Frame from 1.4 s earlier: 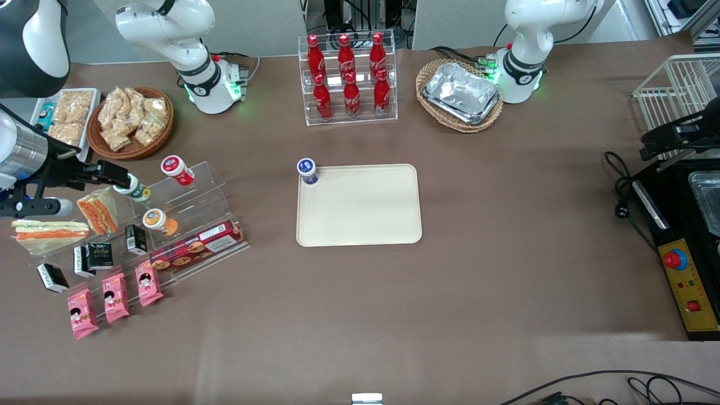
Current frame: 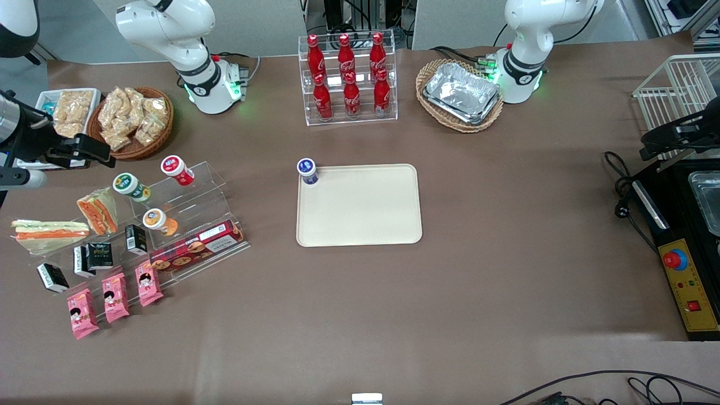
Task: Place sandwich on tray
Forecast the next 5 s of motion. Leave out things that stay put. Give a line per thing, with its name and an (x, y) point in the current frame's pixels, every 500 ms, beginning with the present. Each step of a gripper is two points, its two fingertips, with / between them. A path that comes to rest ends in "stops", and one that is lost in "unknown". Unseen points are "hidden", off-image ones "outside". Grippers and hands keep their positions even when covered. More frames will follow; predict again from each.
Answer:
gripper: (74, 164)/(114, 163) (66, 176)/(108, 167) (21, 185)/(61, 165) (14, 196)/(47, 168) (20, 208)/(44, 174) (24, 211)/(33, 175) (22, 222)/(31, 188) (39, 236)/(44, 203) (34, 239)/(38, 207) (33, 241)/(37, 209) (34, 247)/(38, 215)

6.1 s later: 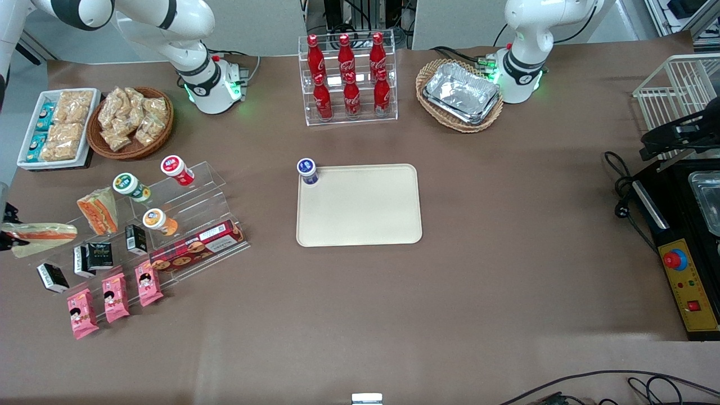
wrapped triangular sandwich: (39, 237) (24, 227) (73, 219) (176, 209) (266, 193) (324, 199) (350, 209) (355, 214) (358, 218) stops
gripper: (24, 243)/(26, 229) (2, 231)/(9, 216) (60, 223)/(68, 207) (159, 210)/(166, 196) (252, 185)/(257, 175) (312, 191)/(314, 183) (340, 204)/(342, 198) (354, 209)/(354, 203) (353, 220)/(354, 211) (353, 226)/(356, 211) (348, 239)/(354, 211)

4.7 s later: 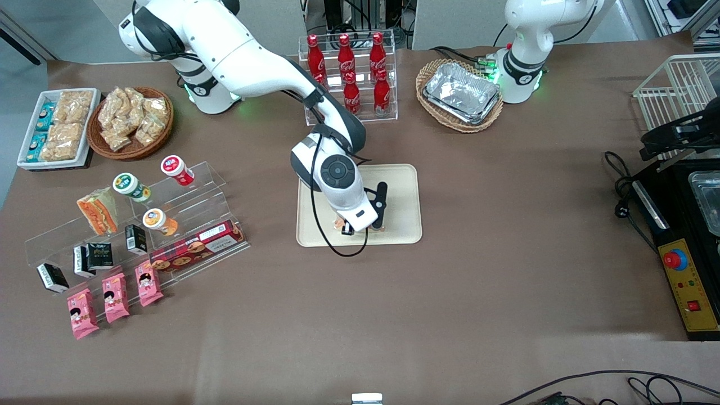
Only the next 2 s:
gripper: (353, 228)/(356, 211) (335, 240)/(344, 210) (257, 235)/(277, 202) (143, 234)/(174, 204) (61, 210)/(101, 188)

